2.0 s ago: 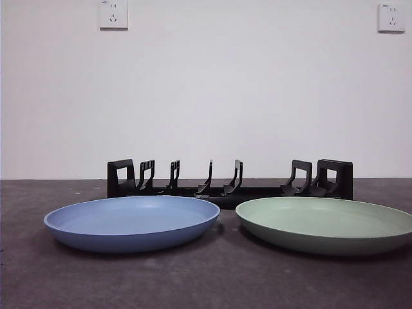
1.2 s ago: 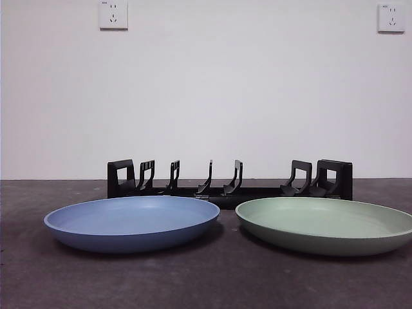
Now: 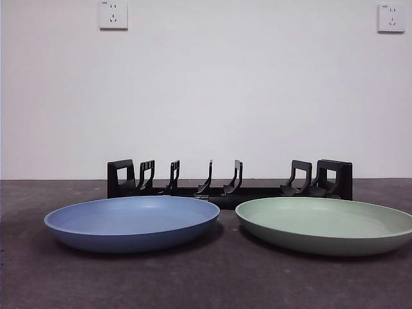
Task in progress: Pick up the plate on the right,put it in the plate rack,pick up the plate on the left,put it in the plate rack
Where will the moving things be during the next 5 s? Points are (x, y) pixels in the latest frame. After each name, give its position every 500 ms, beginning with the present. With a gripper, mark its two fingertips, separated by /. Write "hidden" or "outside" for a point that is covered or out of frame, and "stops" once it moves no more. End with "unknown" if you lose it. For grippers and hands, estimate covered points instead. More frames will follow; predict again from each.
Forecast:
green plate: (326, 225) (326, 225) (326, 225) (326, 225) (326, 225) (326, 225) (327, 217) (331, 188) (322, 100) (301, 31) (276, 14)
left gripper: outside outside outside outside outside outside outside outside (149, 12)/(161, 0) (187, 30)/(200, 0) (192, 71)/(206, 6)
right gripper: outside outside (404, 61)/(411, 66) (381, 183)/(411, 188) (381, 218)/(411, 224) (395, 224)/(409, 229) (395, 215)/(402, 219) (396, 175)/(403, 179) (389, 89)/(394, 93) (368, 27)/(373, 31) (349, 12)/(353, 16)

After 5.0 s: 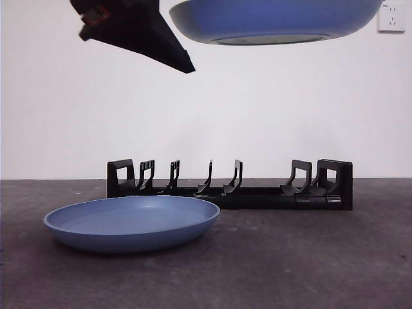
green plate: (276, 14) (275, 12) (272, 12) (258, 16) (248, 24) (186, 25) (168, 74) (163, 118) (163, 141) (167, 147) (167, 147)
left gripper: (192, 71)/(206, 6) (197, 60)/(209, 4) (212, 43)/(216, 21) (213, 40)/(214, 31) (214, 41)/(216, 33) outside (178, 61)/(174, 56) (175, 101)/(172, 97) (173, 127)/(174, 122) (158, 96)/(178, 90) outside
right gripper: (349, 12)/(353, 16) (348, 10)/(352, 15) (341, 7)/(349, 18) (319, 2)/(341, 27) outside outside outside outside outside outside (256, 20)/(303, 57)

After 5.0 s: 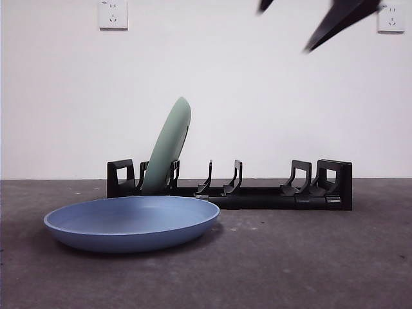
blue plate: (132, 223) (132, 223) (131, 222) (131, 193) (147, 80) (162, 34) (176, 29) (219, 10) (234, 14) (240, 55) (236, 96)
left gripper: outside outside outside (34, 15)/(46, 0) (52, 45)/(66, 0) (80, 65)/(92, 9) (101, 48)/(104, 37) (179, 7)/(182, 1) outside (254, 63)/(257, 59) (248, 95)/(251, 92)
right gripper: (259, 12)/(306, 51) (198, 177)/(246, 188) (202, 215)/(229, 220) (212, 178)/(216, 178) (237, 92)/(240, 96) (251, 58)/(254, 65) (248, 46)/(257, 67) outside outside outside outside

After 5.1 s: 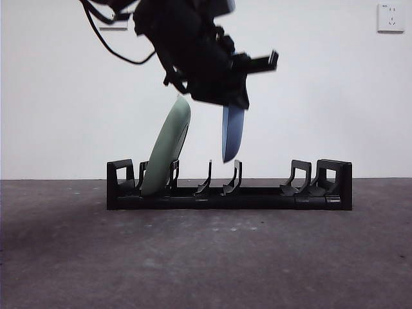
blue plate: (234, 108) (227, 140) (227, 144) (234, 147) stops
left gripper: (246, 109)/(248, 105) (239, 143)/(242, 139) (229, 152)/(240, 150) (222, 140)/(250, 142) (218, 94)/(252, 91) (182, 19)/(218, 9) outside outside outside outside outside

